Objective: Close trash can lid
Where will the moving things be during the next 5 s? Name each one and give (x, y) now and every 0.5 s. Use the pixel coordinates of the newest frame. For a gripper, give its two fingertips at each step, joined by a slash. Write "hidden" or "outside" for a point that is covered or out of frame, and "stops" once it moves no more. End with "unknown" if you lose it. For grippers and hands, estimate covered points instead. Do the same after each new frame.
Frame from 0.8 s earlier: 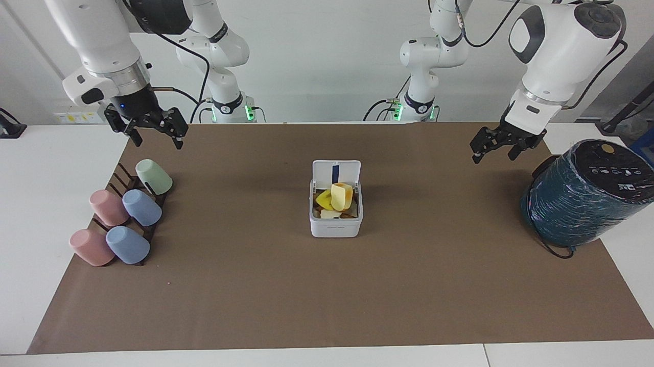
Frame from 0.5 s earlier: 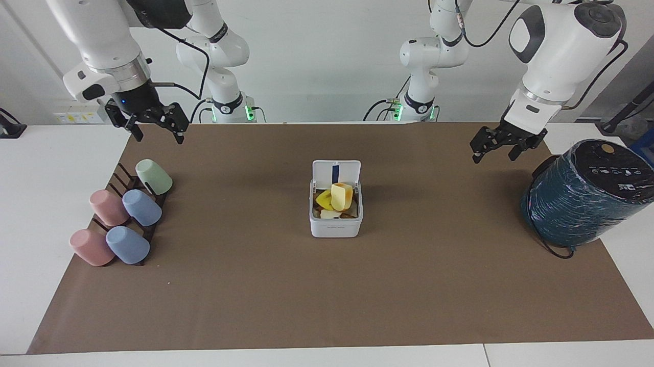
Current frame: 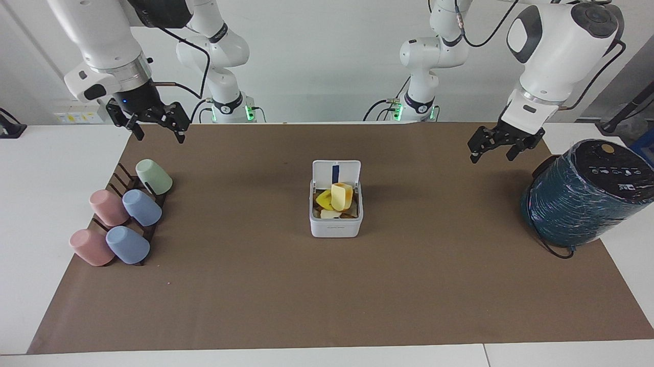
white trash can lid: (336, 173) (336, 173) (336, 173) (336, 176) (336, 184) (335, 193) (335, 197) stops
robot's left gripper: (440, 160)/(472, 154) (396, 151)/(405, 149) (355, 144)/(356, 144) (341, 164)/(342, 164) (350, 191)/(351, 191) (346, 205)/(347, 204) (342, 211)/(343, 211) (342, 214)/(343, 214) (346, 213)/(348, 212) (395, 202)/(399, 200) (453, 184)/(466, 181)

